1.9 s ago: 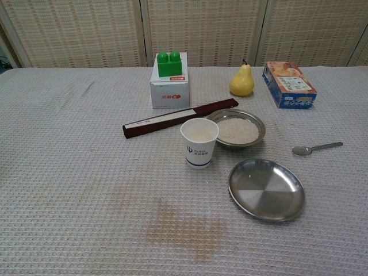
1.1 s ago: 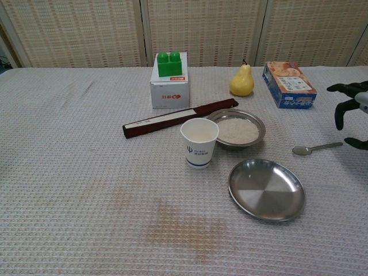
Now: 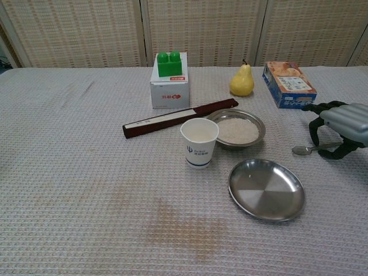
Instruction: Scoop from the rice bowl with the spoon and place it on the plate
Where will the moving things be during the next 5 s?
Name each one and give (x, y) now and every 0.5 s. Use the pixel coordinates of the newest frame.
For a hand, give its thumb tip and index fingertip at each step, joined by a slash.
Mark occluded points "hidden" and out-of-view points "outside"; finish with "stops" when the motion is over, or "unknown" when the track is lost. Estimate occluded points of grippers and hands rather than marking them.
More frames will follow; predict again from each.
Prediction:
clear plastic spoon: (316, 148) (315, 149) (317, 148) (318, 140) (311, 114) (275, 97) (257, 110) (247, 118) (239, 124) (242, 131) (248, 125)
five-fingered robot hand: (319, 152)/(317, 144) (318, 152)/(317, 145) (319, 151)/(319, 145) (320, 143)/(320, 137) (315, 117)/(314, 110) (282, 96)/(280, 90) (264, 109)/(258, 103) (252, 118)/(246, 111) (245, 125)/(240, 119) (246, 133)/(244, 127) (252, 127)/(251, 121)

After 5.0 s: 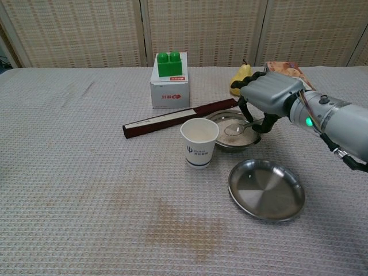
clear plastic spoon: (248, 125) (249, 123) (230, 110) (211, 113) (213, 108) (215, 106) (212, 101) (208, 102) (229, 108) (275, 163) (271, 189)
five-fingered robot hand: (252, 127)/(251, 121) (254, 126)/(253, 120) (236, 113)/(235, 106) (218, 114)/(216, 107) (220, 107)/(215, 101) (221, 104)/(214, 100) (217, 101)/(210, 97) (213, 102)/(206, 99) (236, 108)/(233, 101) (283, 166)/(279, 158) (274, 174)/(265, 171)

